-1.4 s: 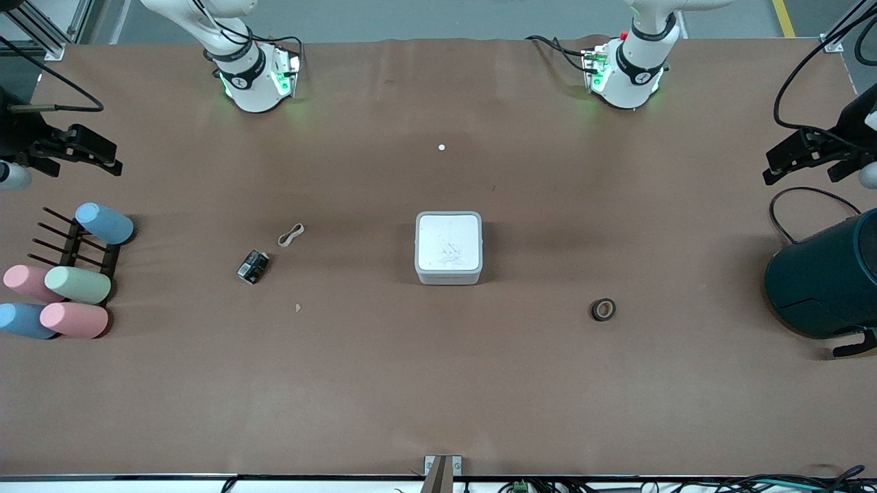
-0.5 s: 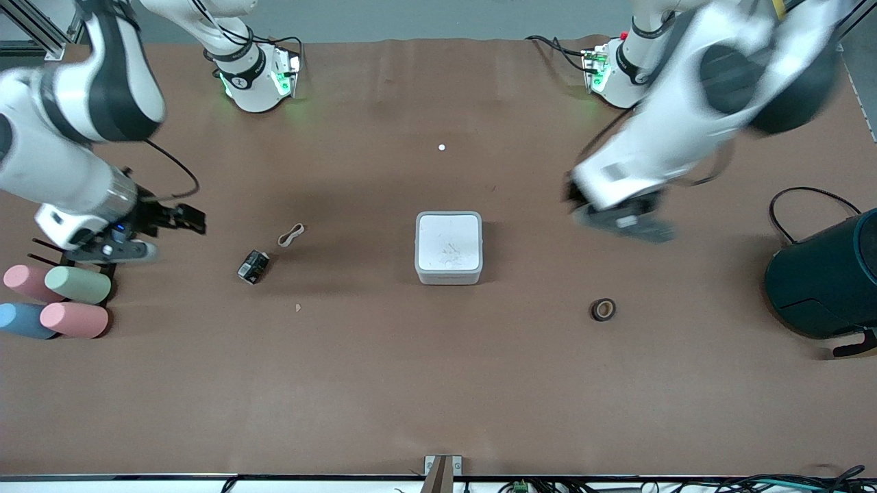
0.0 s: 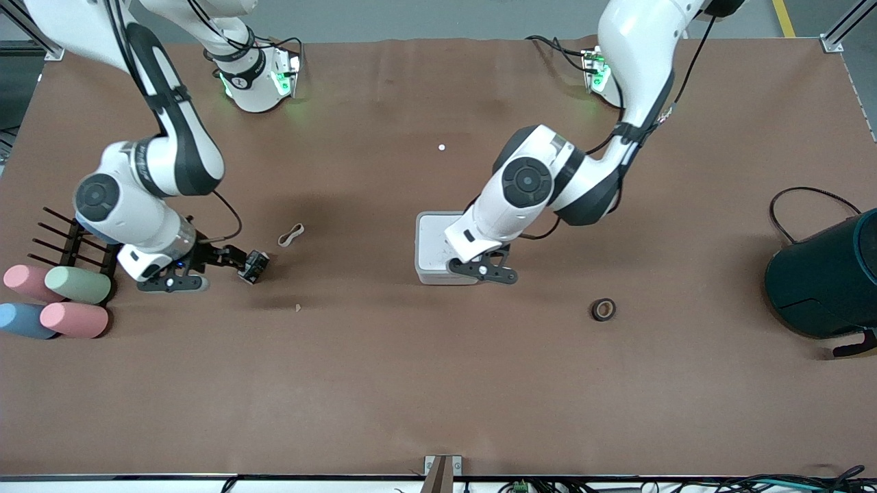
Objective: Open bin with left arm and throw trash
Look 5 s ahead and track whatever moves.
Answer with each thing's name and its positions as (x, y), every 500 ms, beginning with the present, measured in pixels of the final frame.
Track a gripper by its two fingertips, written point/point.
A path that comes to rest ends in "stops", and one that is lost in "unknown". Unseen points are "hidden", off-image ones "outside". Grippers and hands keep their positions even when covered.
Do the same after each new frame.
white bin lid: (448, 242) (448, 229) (448, 216) stops
small black box: (252, 267) (252, 267) (252, 267) (252, 266) (250, 265) (252, 265) (303, 270) (354, 276) (408, 264) (428, 249) (436, 243)
robot's left gripper: (466, 254)/(466, 254) (450, 257)/(450, 257) (464, 257)/(464, 257) (561, 285)/(576, 288) (581, 304)/(619, 315) (591, 303)/(627, 314) (597, 306)/(619, 313) (601, 311)/(617, 317) (600, 298)/(618, 303) (595, 279)/(613, 283) (587, 275)/(605, 278)
robot's right gripper: (204, 270)/(241, 268) (237, 275)/(271, 275) (236, 268)/(270, 269) (238, 262)/(271, 262) (235, 259)/(265, 260) (245, 261)/(257, 262) (264, 279)/(277, 281) (339, 284)/(352, 286) (408, 272)/(421, 272) (430, 255)/(442, 255) (425, 252)/(443, 251)

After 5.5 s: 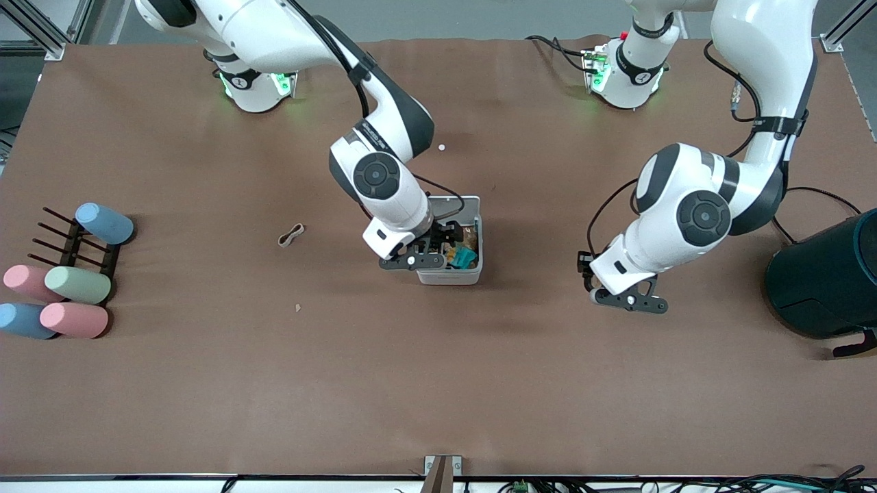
white looped band: (290, 236) (290, 236) (290, 236) (290, 236) (290, 236) (291, 238) (305, 243) (356, 242) (407, 240) hidden hidden
robot's left gripper: (585, 274)/(603, 277) (508, 253)/(526, 254) (461, 255)/(480, 255) (468, 264)/(508, 264) (591, 280)/(638, 275) (675, 237)/(730, 235) (742, 180)/(802, 178) (746, 178)/(806, 178) (751, 184)/(811, 183) stops
robot's right gripper: (415, 245)/(453, 243) (378, 243)/(418, 244) (268, 267)/(304, 279) (252, 246)/(282, 261) (272, 224)/(298, 240) (283, 230)/(293, 236) (294, 247)/(296, 248) (324, 259)/(326, 260) (410, 256)/(413, 256) (419, 252)/(422, 252) (428, 238)/(430, 238)

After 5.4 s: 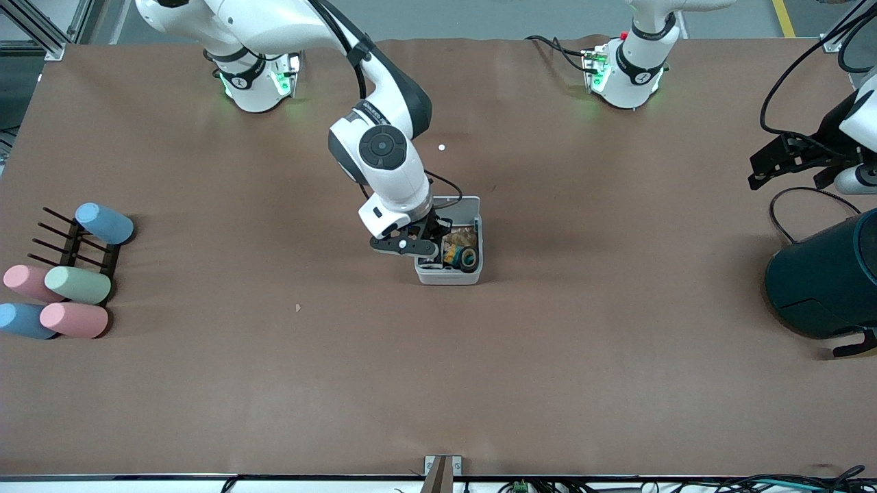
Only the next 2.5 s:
robot's right gripper: (427, 239)/(430, 240) (423, 241)/(438, 243) (406, 238)/(439, 243) (265, 210)/(304, 222) (107, 169)/(156, 173) (71, 159)/(125, 159)

